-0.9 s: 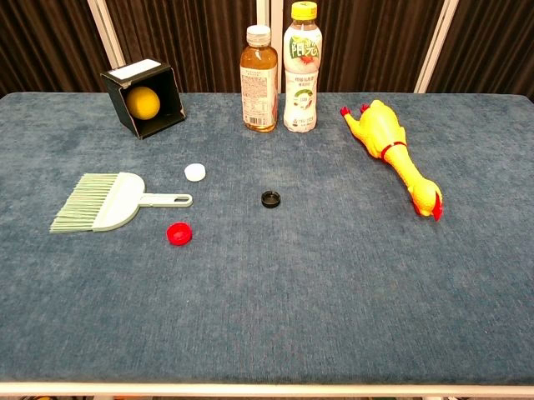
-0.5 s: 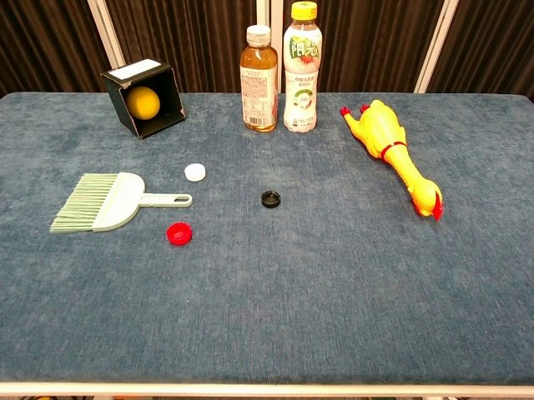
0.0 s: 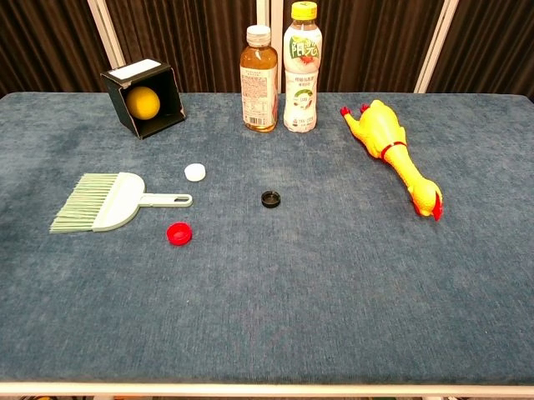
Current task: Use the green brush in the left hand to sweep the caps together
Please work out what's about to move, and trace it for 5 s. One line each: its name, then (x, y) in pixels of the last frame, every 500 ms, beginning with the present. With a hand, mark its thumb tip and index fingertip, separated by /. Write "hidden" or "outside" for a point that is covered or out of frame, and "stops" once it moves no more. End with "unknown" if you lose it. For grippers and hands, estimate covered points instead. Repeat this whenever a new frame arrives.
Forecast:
green hand brush: (113, 202) (113, 202) (113, 202) (113, 202) (113, 202) (112, 202) (112, 204) (116, 208) (123, 199) (137, 168) (155, 147)
five-fingered robot hand: outside (83, 160)/(104, 132) (112, 176)/(135, 145) (140, 198)/(161, 170) (148, 207)/(166, 185) (152, 212)/(170, 190) (155, 214)/(172, 194) (159, 214)/(172, 194) (159, 196)/(173, 176) (164, 145)/(171, 124) (180, 125)/(183, 105)

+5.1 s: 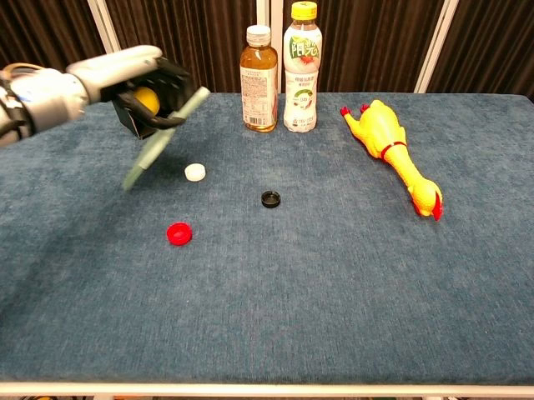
green hand brush: (159, 143) (209, 165) (257, 185) (226, 163) (143, 171) (166, 204) (212, 196) (257, 160) (216, 117) (87, 167) (122, 205)
white bottle cap: (195, 173) hidden hidden (254, 198) stops
red bottle cap: (179, 233) (179, 233) (179, 233) (179, 233) (179, 233) (179, 233) (201, 229) (241, 218) (249, 216) stops
five-fingered robot hand: (183, 121)/(185, 102) (239, 153)/(248, 136) (290, 175)/(301, 157) (257, 141)/(263, 121) (167, 141)/(169, 119) (194, 173)/(196, 152) (245, 172)/(245, 150) (291, 136)/(290, 113) (238, 98)/(237, 72) (128, 165)/(140, 143) (161, 190)/(194, 145)

